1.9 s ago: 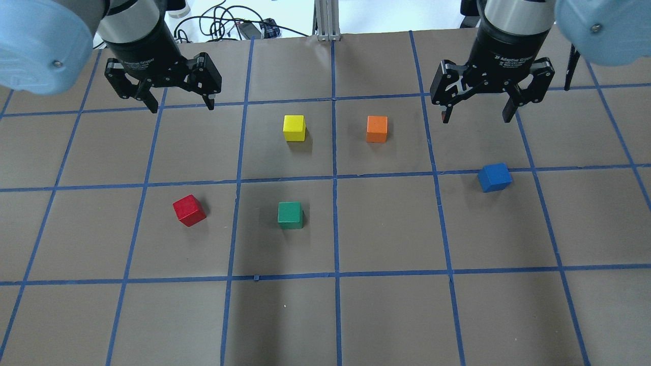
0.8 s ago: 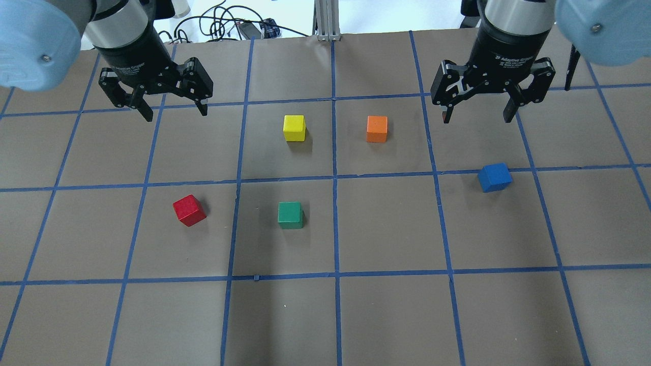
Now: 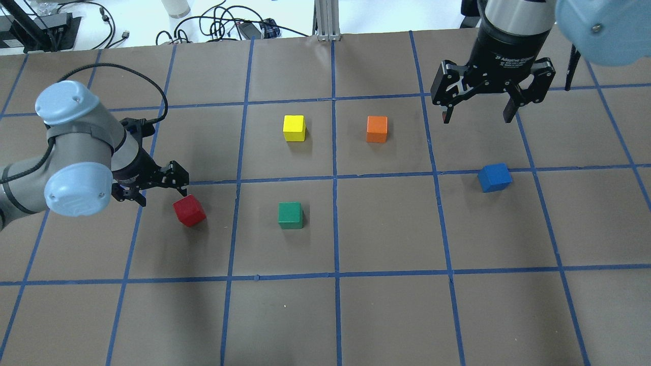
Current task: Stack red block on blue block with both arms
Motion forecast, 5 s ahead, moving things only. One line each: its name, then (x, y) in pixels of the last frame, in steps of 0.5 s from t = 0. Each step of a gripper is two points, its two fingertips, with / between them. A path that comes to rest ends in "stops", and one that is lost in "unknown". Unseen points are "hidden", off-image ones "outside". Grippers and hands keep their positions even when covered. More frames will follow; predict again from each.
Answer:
red block: (189, 210) (189, 210) (193, 209) (250, 188) (307, 166) (333, 161) (335, 170) stops
robot's left gripper: (146, 200)/(183, 190) (168, 214)/(202, 200) (178, 210)/(200, 202) (215, 168)/(236, 164) (296, 150)/(319, 146) (331, 163)/(353, 161) (321, 169)/(342, 169) (299, 141)/(337, 141) (216, 113)/(260, 113) (150, 102)/(202, 99) (147, 104)/(199, 101)
robot's right gripper: (447, 120)/(503, 119) (447, 120)/(503, 119) (447, 120)/(503, 120) (445, 120)/(501, 120) (445, 116)/(500, 116) (445, 114)/(501, 115) (446, 116)/(501, 116) (446, 115)/(501, 115) (444, 117)/(499, 118) (436, 118)/(489, 119) (408, 112)/(457, 112)

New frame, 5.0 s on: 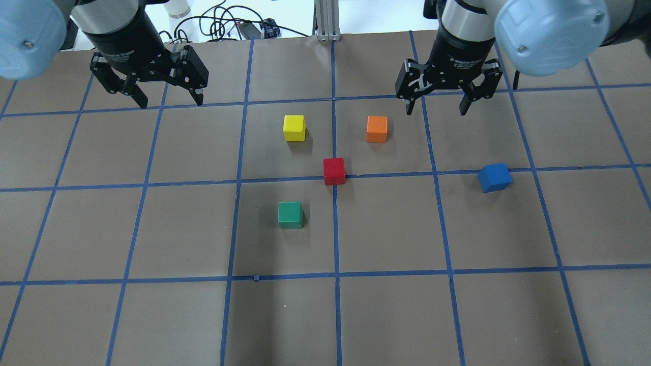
red block: (335, 171) (335, 171) (335, 171) (335, 171) (335, 171) (335, 171) (334, 170) (334, 168) (350, 154) (392, 137) (430, 130)
robot's right gripper: (409, 112)/(458, 112) (353, 121)/(397, 119) (327, 136)/(367, 134) (320, 152)/(357, 149) (318, 162)/(354, 159) (315, 166)/(350, 164) (318, 166)/(343, 165) (321, 165)/(342, 164) (338, 150)/(360, 150) (379, 131)/(402, 132) (422, 121)/(445, 123)

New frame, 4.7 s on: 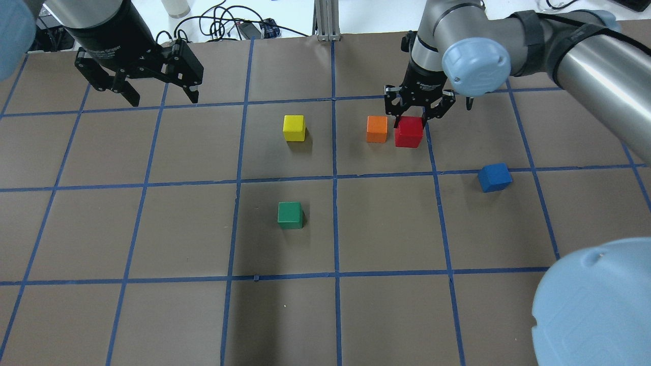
red block: (409, 131) (445, 129) (482, 127) (501, 134) (512, 148) (511, 154) (508, 155) (506, 160) (506, 163) stops
robot's right gripper: (397, 125)/(420, 127) (438, 120)/(461, 121) (470, 121)/(493, 120) (490, 129)/(512, 127) (498, 144)/(520, 141) (495, 151)/(517, 148) (493, 150)/(515, 146) (491, 156)/(513, 152) (490, 159)/(512, 155) stops

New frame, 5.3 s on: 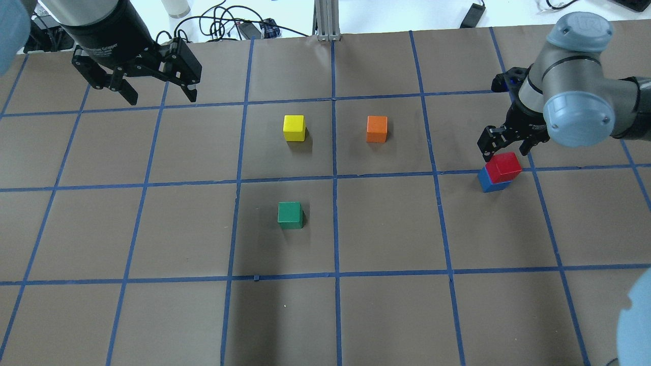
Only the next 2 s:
robot's right gripper: (487, 159)/(519, 153) (499, 137)/(539, 131) (498, 111)/(545, 106) (449, 117)/(496, 112) (435, 120)/(484, 116)

